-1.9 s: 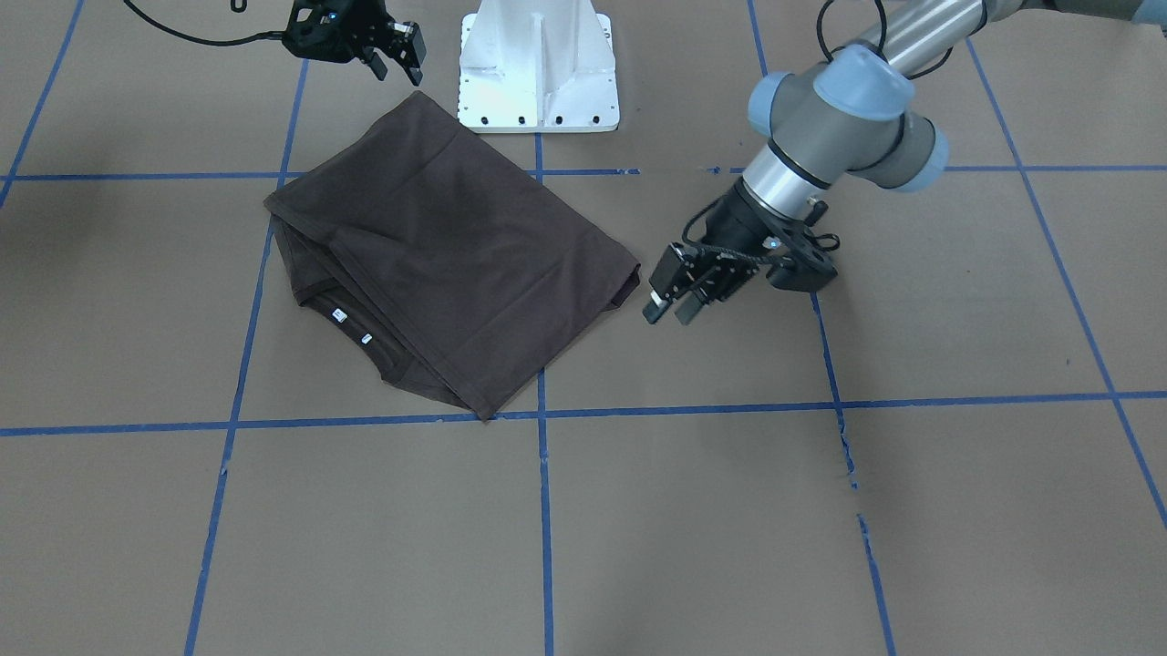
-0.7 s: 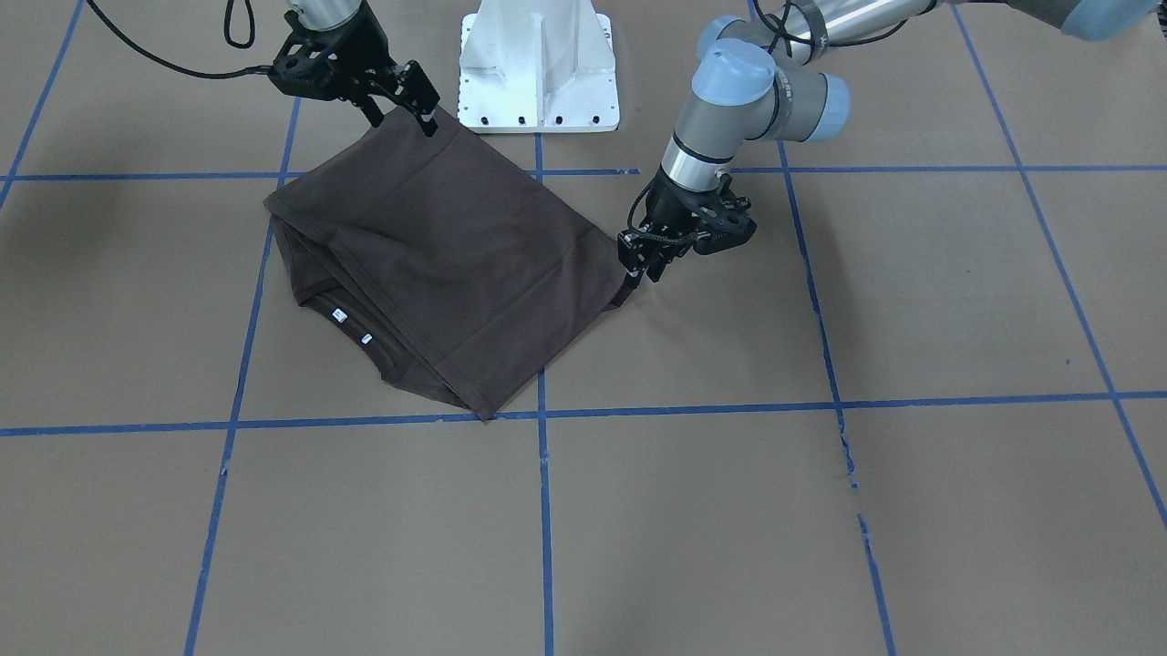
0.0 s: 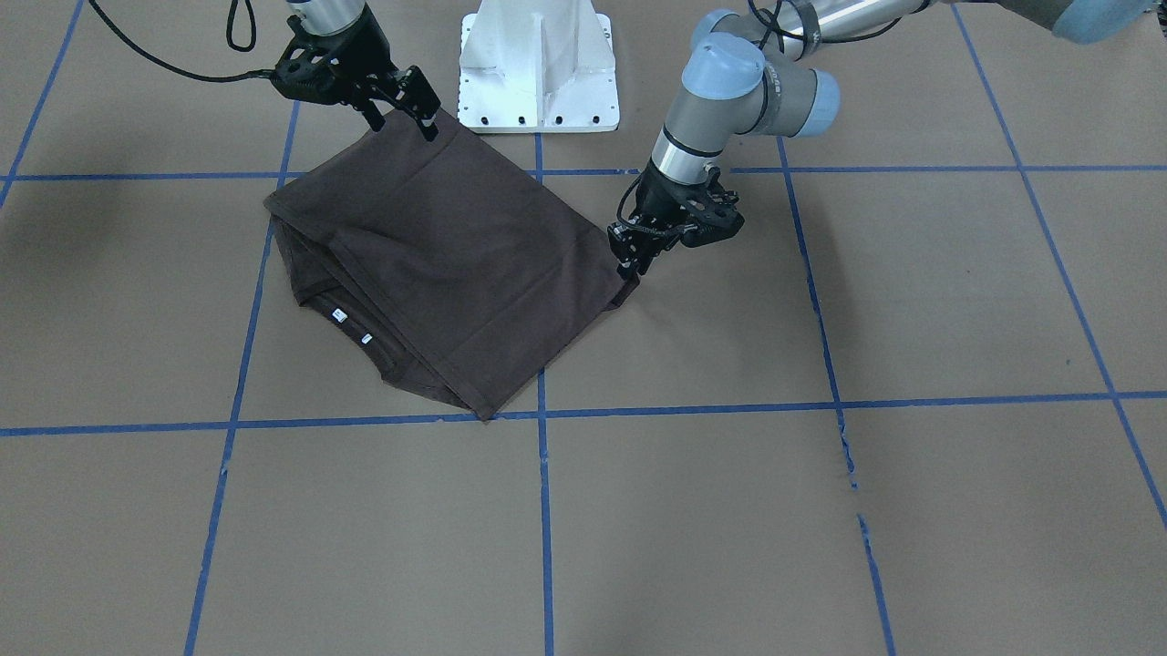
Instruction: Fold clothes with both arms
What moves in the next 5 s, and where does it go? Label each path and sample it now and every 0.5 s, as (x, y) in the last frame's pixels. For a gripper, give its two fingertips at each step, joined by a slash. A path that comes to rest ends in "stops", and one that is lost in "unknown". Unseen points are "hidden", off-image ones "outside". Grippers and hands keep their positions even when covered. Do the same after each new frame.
dark brown T-shirt: (445, 255) (480, 298) (515, 340) (547, 378) (556, 388) stops
robot's left gripper: (637, 279)/(619, 284) (635, 286)/(633, 286) (681, 386)/(680, 386) (684, 524)/(682, 525) (703, 462)/(672, 468) (708, 431)/(677, 434) (706, 429)/(675, 432) (700, 424)/(668, 427) stops
robot's right gripper: (432, 138)/(383, 130) (432, 139)/(383, 131) (430, 143)/(381, 135) (443, 157)/(394, 149) (472, 193)/(423, 184) (487, 231)/(445, 220) (474, 243)/(436, 231) (470, 245)/(441, 236) (470, 248)/(442, 239) (463, 246)/(448, 241) (456, 245)/(454, 244)

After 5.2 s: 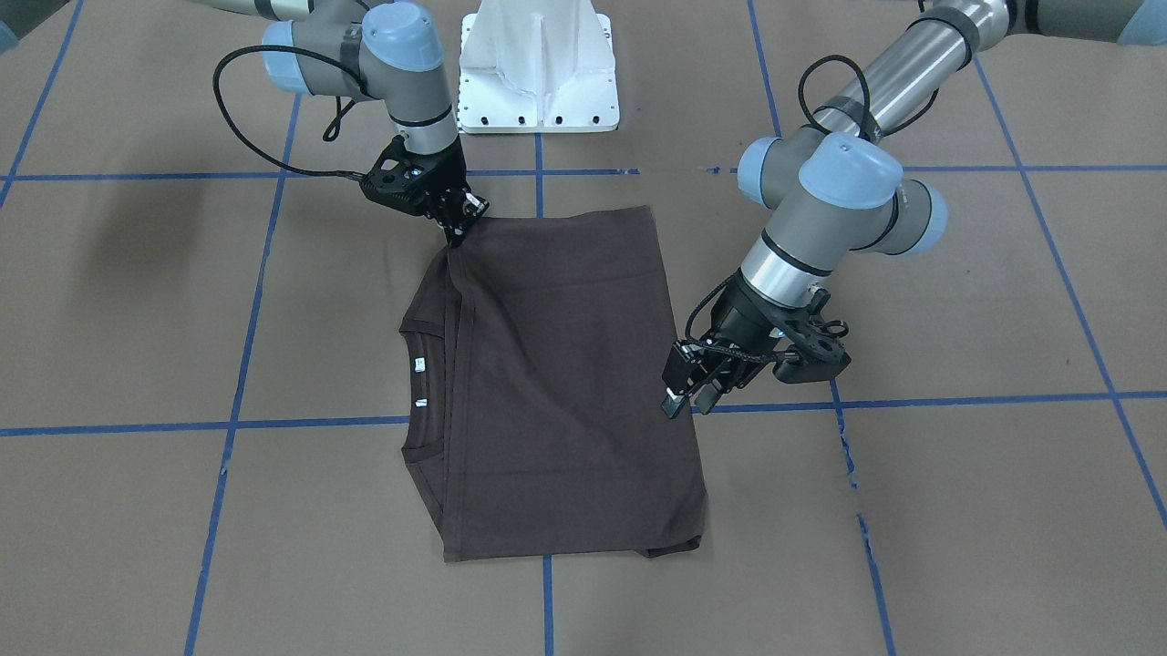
dark brown T-shirt: (556, 386) (555, 382) (553, 378) (552, 377) (552, 377) (552, 373) (548, 342) (543, 311) (546, 313) (554, 343) (561, 373)
robot's left gripper: (697, 416)/(666, 419) (674, 353)/(647, 356) (646, 250)/(622, 253) (663, 229)/(639, 234) (657, 219)/(633, 224) (652, 217)/(633, 221) (640, 215)/(639, 215) (629, 162)/(629, 162) (631, 150)/(630, 150) (656, 271)/(655, 271) (690, 414)/(689, 414)
robot's right gripper: (457, 243)/(455, 242) (459, 231)/(457, 230) (460, 220)/(457, 220) (461, 218)/(459, 218) (461, 218)/(459, 217) (461, 218)/(459, 217) (463, 215)/(461, 214) (452, 183)/(450, 183) (439, 189)/(437, 189) (449, 290)/(447, 289) (470, 396)/(462, 393)

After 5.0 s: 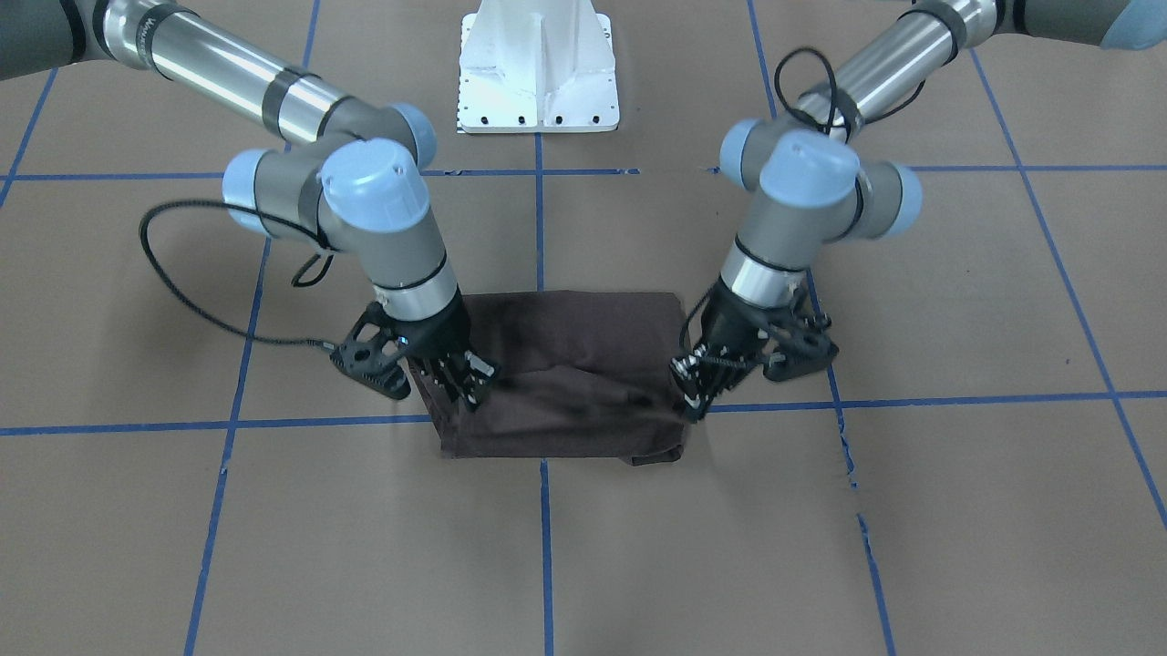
robot's left gripper: (692, 418)/(691, 418) (746, 460)/(705, 466) (788, 414)/(743, 410) (1047, 422)/(983, 406) outside outside outside outside outside stops
robot's right gripper: (471, 400)/(461, 396) (468, 469)/(410, 449) (349, 443)/(282, 436) (51, 436)/outside outside outside outside outside outside outside outside

